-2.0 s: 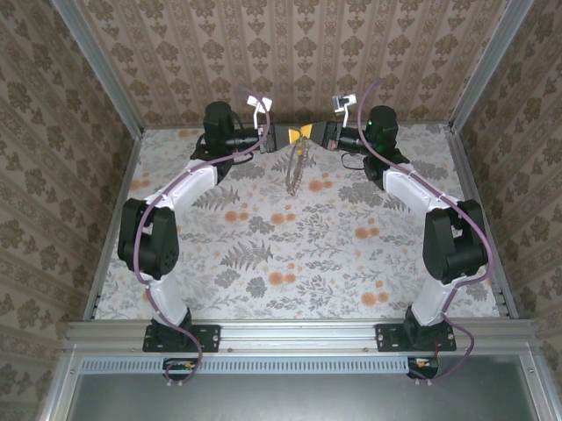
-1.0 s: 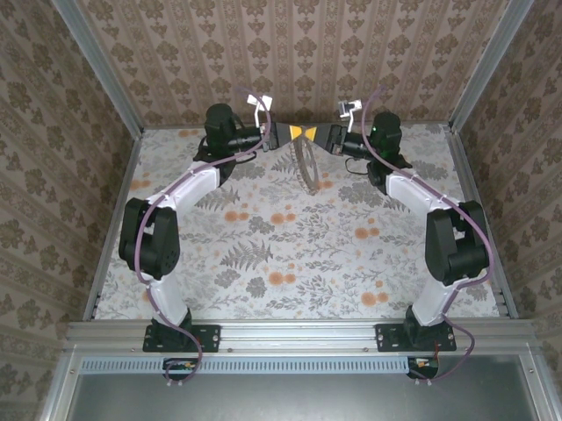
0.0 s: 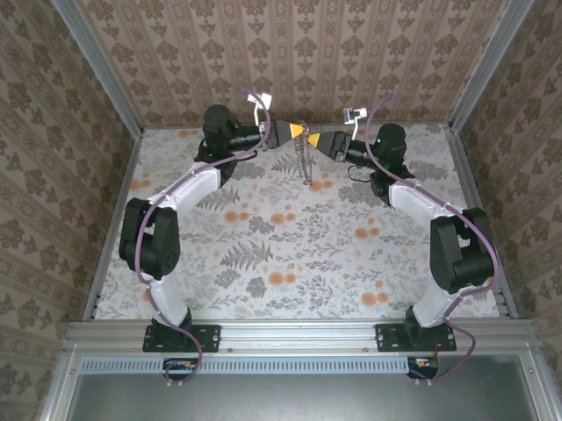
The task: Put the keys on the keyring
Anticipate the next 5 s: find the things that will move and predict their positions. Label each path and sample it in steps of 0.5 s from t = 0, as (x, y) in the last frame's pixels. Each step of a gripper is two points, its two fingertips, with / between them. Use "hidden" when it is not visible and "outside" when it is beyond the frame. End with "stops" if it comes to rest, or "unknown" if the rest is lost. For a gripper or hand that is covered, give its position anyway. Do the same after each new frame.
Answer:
robot's right gripper: (309, 138)/(311, 140) (307, 138)/(308, 138) (304, 146)/(305, 147) (310, 148)/(318, 147) (302, 157)/(312, 153) (299, 150)/(310, 146) (303, 149)/(306, 148) (302, 151)/(303, 150) (294, 161)/(299, 159) (319, 142)/(323, 142) (313, 132)/(317, 132)

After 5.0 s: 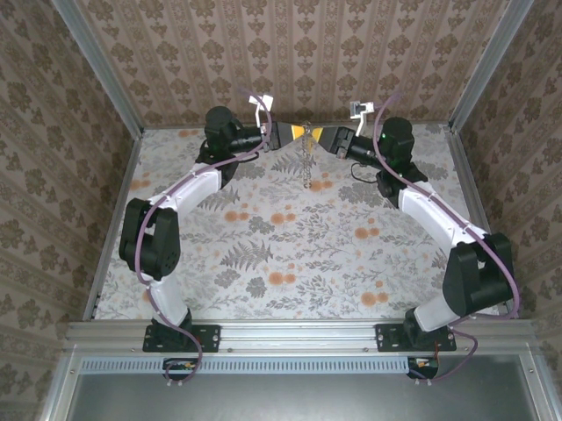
large metal keyring with small rings: (306, 158) (305, 159) (304, 159) (302, 161) (294, 161) (292, 161) (292, 161) (293, 159) (293, 159) (298, 161) (306, 162)
robot's right gripper: (313, 132)/(317, 132) (309, 135)/(311, 136) (309, 137)/(310, 137) (309, 139)/(309, 139) (303, 145)/(303, 145) (303, 147)/(303, 147) (301, 143)/(301, 143) (332, 125)/(338, 127) (317, 121)/(319, 124) (315, 124)/(317, 127) (317, 121)/(318, 122)

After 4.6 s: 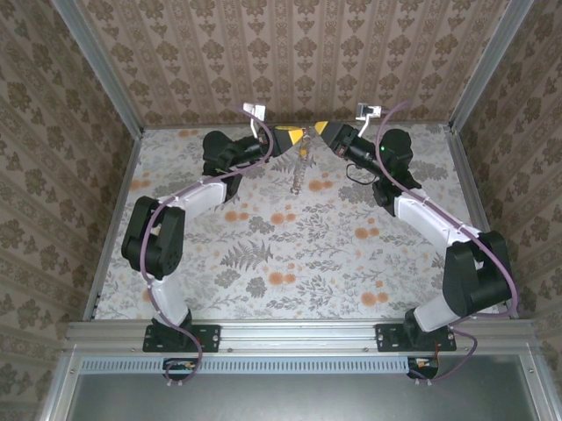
robot's left gripper: (301, 133)/(301, 133) (305, 132)/(305, 132) (306, 132)/(306, 132) (305, 131)/(305, 131) (305, 131)/(305, 131) (302, 127)/(302, 130) (285, 119)/(285, 125) (292, 136)/(291, 143) (299, 141)/(298, 147) (301, 139)/(300, 145) (292, 131)/(292, 137)
robot's right gripper: (317, 125)/(319, 127) (316, 121)/(317, 122) (310, 126)/(310, 126) (309, 126)/(309, 126) (309, 126)/(309, 126) (306, 128)/(306, 128) (303, 129)/(303, 129) (305, 136)/(305, 136) stops

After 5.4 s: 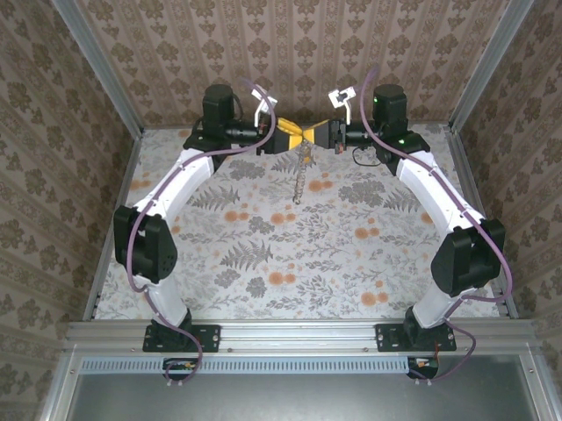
large metal keyring with small rings: (301, 172) (304, 168) (304, 168) (304, 168) (306, 162) (305, 161) (302, 161) (298, 161) (288, 153) (288, 149) (320, 161)
key with yellow tag: (306, 157) (305, 157) (305, 157) (305, 156) (312, 146) (313, 144) (311, 143) (307, 143) (304, 142) (302, 138) (315, 146)
robot's left gripper: (301, 134)/(301, 140) (303, 135)/(303, 140) (304, 138)/(304, 141) (304, 137)/(304, 137) (305, 133)/(305, 133) stops
robot's right gripper: (304, 134)/(304, 134) (304, 134)/(304, 134) (304, 134)/(304, 134) (304, 133)/(305, 131) (318, 136)/(323, 135) (316, 136)/(321, 135) (309, 136)/(311, 136) (307, 140)/(308, 140) (301, 142)/(302, 142) (298, 137)/(298, 137) (314, 138)/(318, 138)

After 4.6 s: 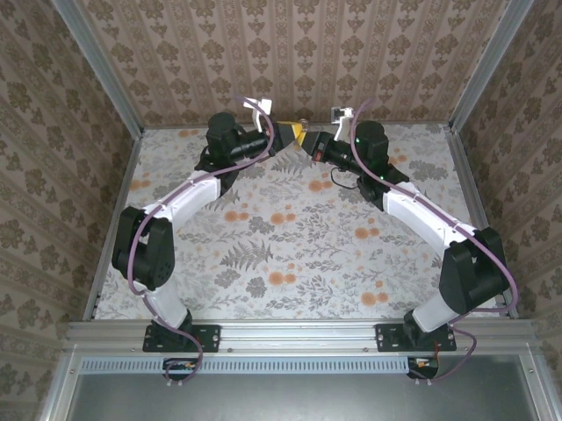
large metal keyring with small rings: (289, 149) (316, 160) (300, 155) (303, 156) (305, 156) (305, 154) (306, 152) (307, 155) (306, 163) (297, 166) (300, 160)
key with yellow tag: (301, 138) (314, 146) (310, 144) (308, 142) (306, 140) (306, 139) (307, 136) (307, 142) (305, 151) (301, 152) (304, 146)
robot's left gripper: (302, 128)/(302, 128) (305, 128)/(305, 128) (305, 124)/(305, 124) (305, 122)/(305, 122) (305, 122)/(305, 122) (305, 121)/(305, 121) (301, 120)/(302, 120) (284, 119)/(286, 120) (288, 125)/(289, 129) (298, 130)/(299, 133) (298, 129)/(298, 131)
robot's right gripper: (298, 137)/(298, 137) (325, 131)/(329, 131) (320, 124)/(324, 125) (314, 120)/(316, 122) (310, 121)/(312, 122) (309, 118)/(311, 119) (309, 117)/(309, 117) (308, 115)/(308, 115) (307, 131)/(307, 130) (304, 132)/(304, 131) (305, 125)/(305, 125)

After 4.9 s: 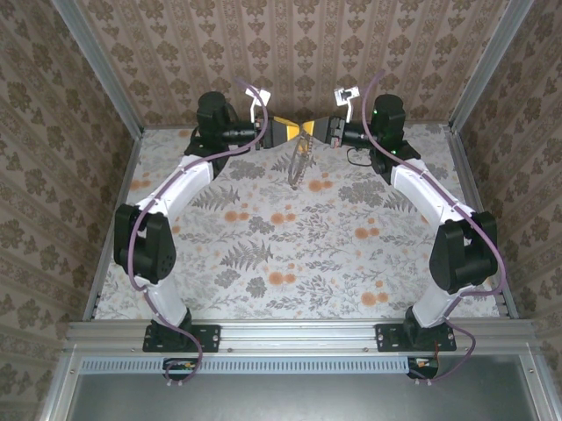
robot's left gripper: (298, 129)/(298, 131) (298, 127)/(298, 129) (291, 120)/(292, 122) (300, 124)/(301, 127) (303, 124)/(304, 126) (303, 125)/(304, 125) (305, 128)/(305, 128) (306, 122)/(306, 122) stops
robot's right gripper: (305, 126)/(305, 126) (305, 122)/(305, 122) (305, 123)/(305, 123) (305, 123)/(305, 123) (305, 123)/(305, 123) (305, 123)/(305, 123) (310, 121)/(313, 121) (323, 142)/(329, 141) (310, 147)/(316, 144) (309, 143)/(312, 141) (310, 144)/(310, 144)

